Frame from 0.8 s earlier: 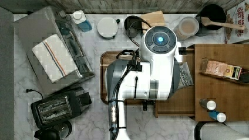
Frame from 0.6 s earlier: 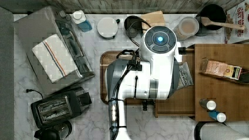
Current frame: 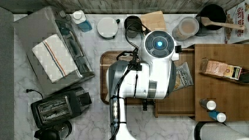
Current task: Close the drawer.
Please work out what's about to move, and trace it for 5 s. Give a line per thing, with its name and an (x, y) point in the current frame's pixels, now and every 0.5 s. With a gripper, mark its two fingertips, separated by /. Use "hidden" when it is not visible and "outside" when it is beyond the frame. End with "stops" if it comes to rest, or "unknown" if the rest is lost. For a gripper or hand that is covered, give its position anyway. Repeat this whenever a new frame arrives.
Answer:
wooden drawer with black handle: (174, 82) (174, 82) (174, 82) (174, 82) (174, 82) (175, 82) (180, 82) (195, 82) (205, 82) (208, 82) (208, 82)
gripper: (147, 63)/(144, 61) (141, 63)/(137, 61) (139, 67)/(135, 67) (138, 73)/(134, 73) (136, 77)/(134, 77) (139, 78)/(136, 78) (147, 78)/(144, 78) (162, 78)/(159, 79) (180, 78)/(177, 79) stops

